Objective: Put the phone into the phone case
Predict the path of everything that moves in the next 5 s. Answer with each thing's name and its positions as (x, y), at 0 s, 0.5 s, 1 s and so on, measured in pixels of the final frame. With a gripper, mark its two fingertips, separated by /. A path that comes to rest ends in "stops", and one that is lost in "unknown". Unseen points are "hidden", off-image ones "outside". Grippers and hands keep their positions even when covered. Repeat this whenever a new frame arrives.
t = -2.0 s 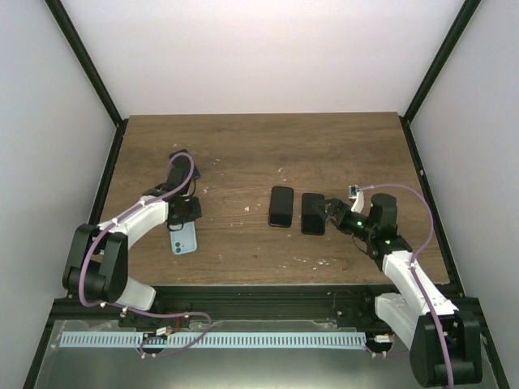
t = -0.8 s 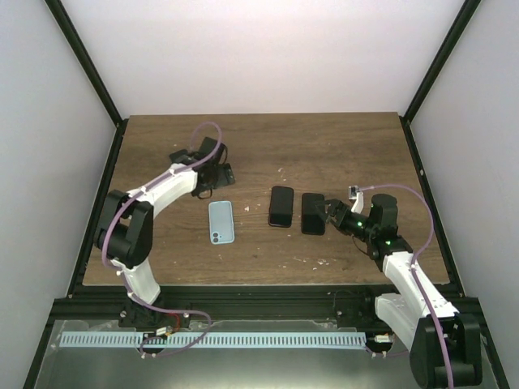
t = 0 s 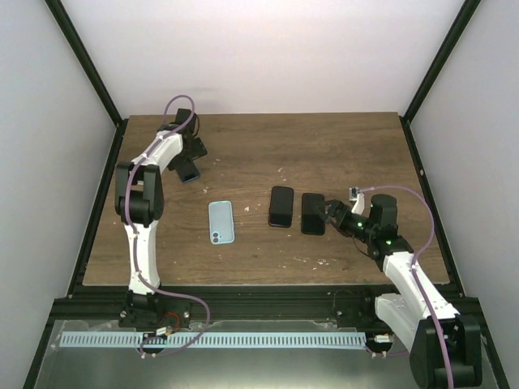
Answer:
black smartphone: (185, 165) (185, 165) (185, 165) (185, 165) (185, 165) (185, 165) (185, 167) (184, 173) (183, 181) (191, 194) (198, 206)
robot's left gripper: (172, 164)/(194, 153) (169, 164)/(191, 153) (171, 169)/(192, 158) (172, 170)/(190, 160) (175, 170)/(190, 161) (175, 178)/(194, 169) (171, 171)/(192, 161) (172, 171)/(190, 162) (174, 185)/(191, 178) (179, 205)/(197, 199) (189, 209)/(208, 202)

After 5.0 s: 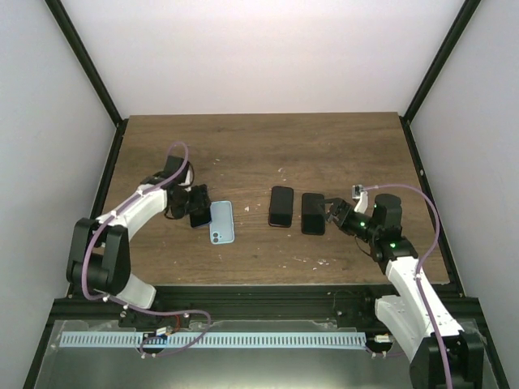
black smartphone: (199, 207) (218, 213) (220, 215) (220, 216) (218, 218) (216, 221) stops
robot's left gripper: (191, 209)/(209, 202) (212, 216)/(230, 209) (214, 219)/(231, 212) (214, 220)/(231, 213) (211, 222)/(228, 215) (208, 223)/(226, 216) (208, 226)/(226, 219) (206, 223)/(227, 216) (198, 217)/(215, 211) (200, 225)/(213, 220) (204, 227)/(213, 223)
robot's right gripper: (315, 203)/(328, 213) (309, 206)/(322, 215) (308, 206)/(322, 216) (308, 206)/(322, 215) (308, 206)/(322, 216) (308, 205)/(322, 215) (308, 205)/(321, 214) (307, 207)/(321, 216) (289, 219)/(302, 226) (246, 219)/(254, 221) (234, 226)/(239, 227)

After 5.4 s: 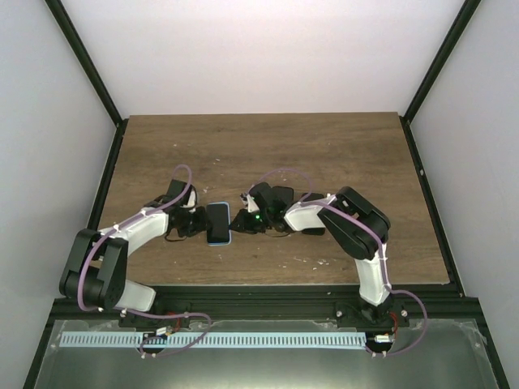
robot's left gripper: (206, 226)/(211, 224) (208, 225)/(210, 223) (201, 224)/(210, 219) (204, 240)/(213, 235) (209, 239)/(214, 236) (210, 238)/(213, 236) (203, 227)/(212, 222) (208, 228)/(211, 227) (209, 227)/(211, 226) (203, 217)/(209, 213) (206, 221)/(211, 218)

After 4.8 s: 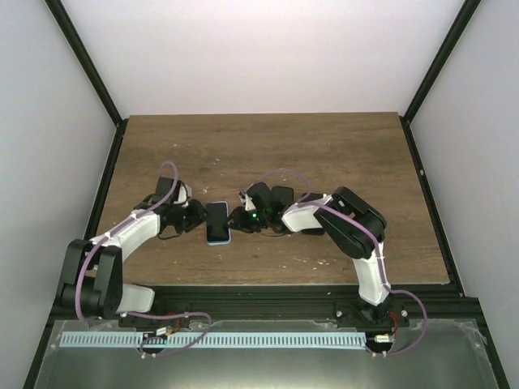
light blue phone case: (217, 223) (217, 223) (229, 228) (229, 229) (228, 229) (227, 228) (226, 227) stops
black smartphone: (217, 222) (217, 222) (229, 228) (228, 228) (228, 228) (227, 227) (226, 226) stops
robot's left gripper: (203, 219)/(210, 214) (207, 222)/(210, 220) (219, 228)/(222, 225) (216, 231)/(222, 227) (216, 231)/(219, 229) (216, 229)/(218, 227) (217, 226)/(218, 226) (213, 229)/(218, 225) (212, 229)/(216, 226) stops
robot's right gripper: (224, 224)/(230, 226) (223, 224)/(229, 226) (235, 231)/(241, 234) (233, 230)/(239, 232) (233, 229)/(239, 232) (234, 228)/(240, 230) (233, 227)/(238, 228) (232, 225)/(238, 227) (231, 225)/(237, 227) stops

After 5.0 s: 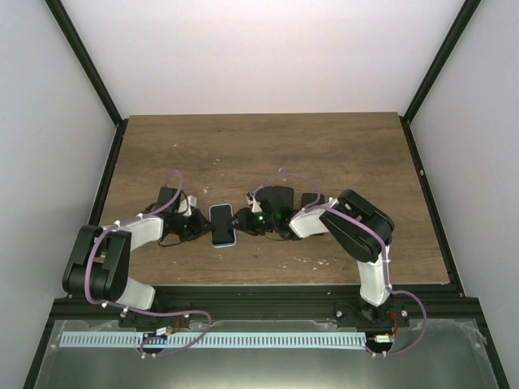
light blue phone case: (222, 225) (222, 225) (221, 225) (220, 224) (227, 224) (231, 221) (231, 221) (231, 221) (230, 215) (228, 208) (228, 209)
black smartphone: (222, 224) (222, 224) (221, 224) (219, 224) (226, 224) (231, 221) (231, 221) (231, 221) (230, 214) (228, 208) (228, 209)
robot's left gripper: (211, 227)/(213, 226) (211, 227)/(213, 226) (210, 228)/(213, 226) (208, 228)/(211, 226) (202, 217)/(214, 209) (214, 212)/(218, 207) (218, 212)/(219, 211) (219, 213)/(219, 212) (220, 221)/(221, 215) (221, 222)/(221, 221) (221, 224)/(222, 223)
robot's right gripper: (227, 224)/(234, 226) (228, 223)/(237, 226) (222, 222)/(230, 226) (224, 226)/(226, 227) (232, 227)/(234, 228) (239, 221)/(239, 222) (238, 221)/(239, 223) (237, 224)/(238, 226) (236, 216)/(236, 217) stops

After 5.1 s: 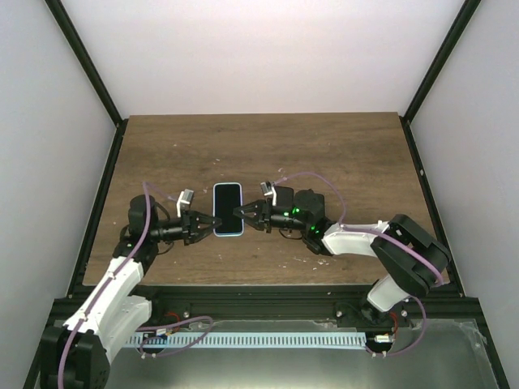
light blue phone case: (228, 209) (228, 207) (227, 206) (228, 201) (229, 200) (231, 204) (234, 209) (237, 214) (238, 214) (242, 215) (242, 216)
black smartphone: (228, 209) (228, 207) (227, 205) (228, 200) (229, 200) (231, 204) (234, 209) (237, 214) (238, 214) (242, 215) (242, 216)
robot's left gripper: (221, 224)/(221, 222) (221, 222)/(221, 221) (221, 218)/(221, 218) (221, 215)/(221, 214) (219, 215)/(221, 212) (216, 215)/(219, 212) (197, 215)/(214, 208) (189, 216)/(208, 210) (187, 217)/(207, 211) (185, 216)/(205, 209) (178, 203)/(199, 197)
robot's right gripper: (234, 212)/(234, 214) (233, 210)/(234, 211) (230, 215)/(233, 222) (234, 222)/(234, 223) (234, 221)/(235, 222) (236, 223)/(237, 224) (241, 230)/(243, 231) (239, 229)/(241, 230) (237, 226)/(245, 231) (238, 216)/(256, 224) (258, 202)/(280, 206)

